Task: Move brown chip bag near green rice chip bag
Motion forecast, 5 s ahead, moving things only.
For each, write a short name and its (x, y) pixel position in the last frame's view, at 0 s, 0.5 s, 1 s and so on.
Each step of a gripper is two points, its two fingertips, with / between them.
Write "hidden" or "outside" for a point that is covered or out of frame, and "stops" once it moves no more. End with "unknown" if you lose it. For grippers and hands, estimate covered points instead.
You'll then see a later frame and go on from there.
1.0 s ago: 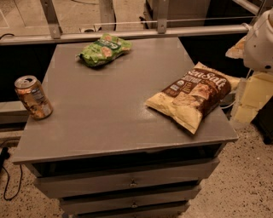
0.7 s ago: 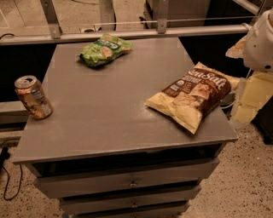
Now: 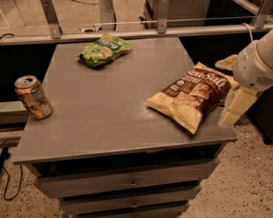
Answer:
brown chip bag: (193, 95) (192, 95) (190, 94) (189, 92) (191, 86) (191, 86) (181, 76) (166, 62) (151, 47) (139, 47) (132, 47)
robot gripper: (216, 65)/(222, 125) (210, 70)/(214, 121) (204, 75)/(206, 116) (200, 78)/(201, 107) (201, 77)/(202, 91) (202, 77)/(203, 91) (192, 66)/(193, 80) (176, 50)/(177, 63) (160, 33)/(162, 46) (147, 34)/(149, 46) (139, 36)/(140, 47)

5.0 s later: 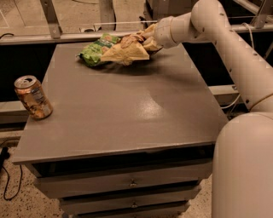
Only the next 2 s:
robot gripper: (139, 36)/(140, 47) (137, 36)/(138, 47) (138, 26)/(140, 55) (143, 15)/(145, 64) (157, 11)/(158, 65)

